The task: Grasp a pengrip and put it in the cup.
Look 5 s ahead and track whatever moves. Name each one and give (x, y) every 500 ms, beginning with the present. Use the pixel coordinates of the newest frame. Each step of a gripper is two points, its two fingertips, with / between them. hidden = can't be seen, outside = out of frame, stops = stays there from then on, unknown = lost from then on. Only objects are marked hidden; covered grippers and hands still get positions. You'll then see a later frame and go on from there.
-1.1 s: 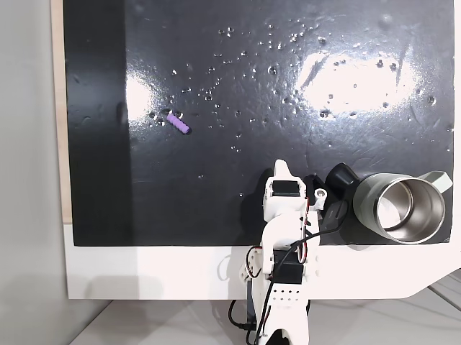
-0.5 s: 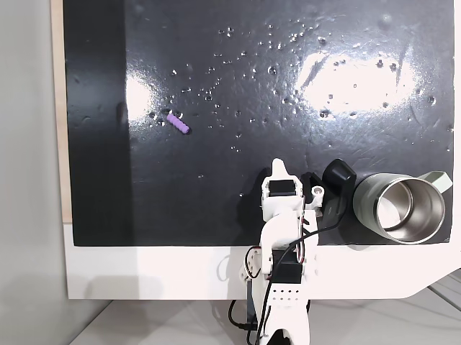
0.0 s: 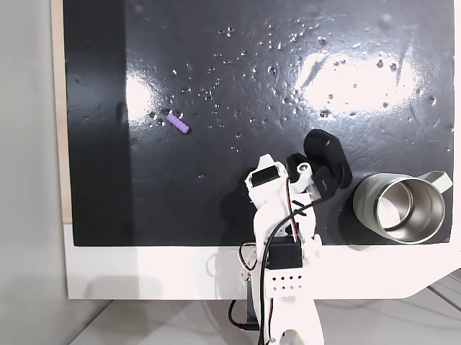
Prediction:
gripper: (272, 156)/(272, 156) (229, 142)/(229, 142) (186, 129)/(186, 129) (162, 145)/(162, 145) (161, 139)/(160, 139) (178, 136)/(173, 136) (180, 137)/(165, 138) (181, 133)/(166, 139) (181, 130)/(168, 137) (187, 119)/(173, 127) (186, 121)/(175, 128)

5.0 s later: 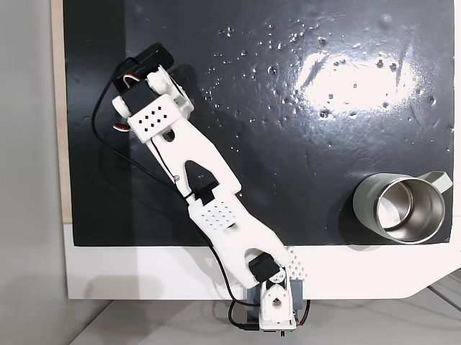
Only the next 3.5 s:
gripper: (186, 121)/(175, 128) (185, 123)/(184, 123) (195, 146)/(194, 146) (284, 161)/(283, 161) (387, 185)/(386, 185) (444, 199)/(443, 199) (448, 197)/(447, 197) (449, 200)/(423, 175)

